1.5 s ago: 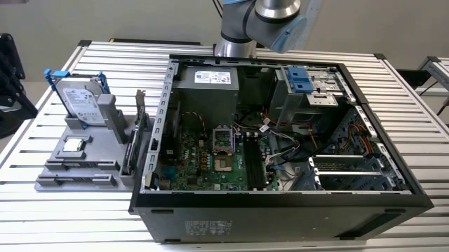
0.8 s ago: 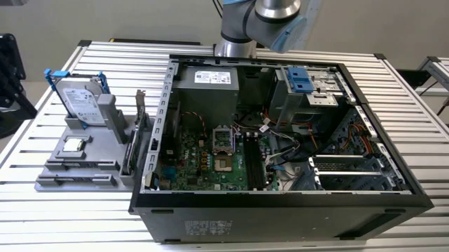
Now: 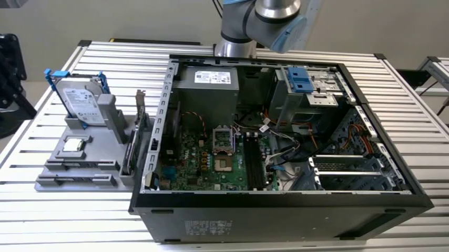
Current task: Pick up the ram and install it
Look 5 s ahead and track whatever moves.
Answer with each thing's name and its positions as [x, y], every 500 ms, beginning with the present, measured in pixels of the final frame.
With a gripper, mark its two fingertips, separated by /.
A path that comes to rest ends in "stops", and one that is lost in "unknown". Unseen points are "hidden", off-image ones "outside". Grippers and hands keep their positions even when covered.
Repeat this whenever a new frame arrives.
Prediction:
gripper: [27, 117]/[27, 117] [27, 117]/[27, 117] [26, 118]/[26, 118] [26, 118]/[26, 118] [25, 118]/[25, 118] [25, 118]/[25, 118] [25, 118]/[25, 118] outside/[37, 91] stops

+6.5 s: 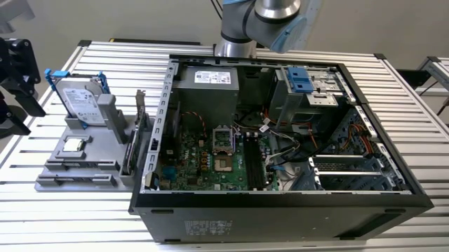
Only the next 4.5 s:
gripper: [3, 143]/[43, 99] [5, 145]/[44, 100] [6, 146]/[45, 101] [7, 147]/[46, 102] [9, 148]/[46, 103] [10, 149]/[47, 105] [13, 151]/[49, 107] [16, 154]/[51, 110] [20, 158]/[53, 114] [23, 160]/[55, 116]

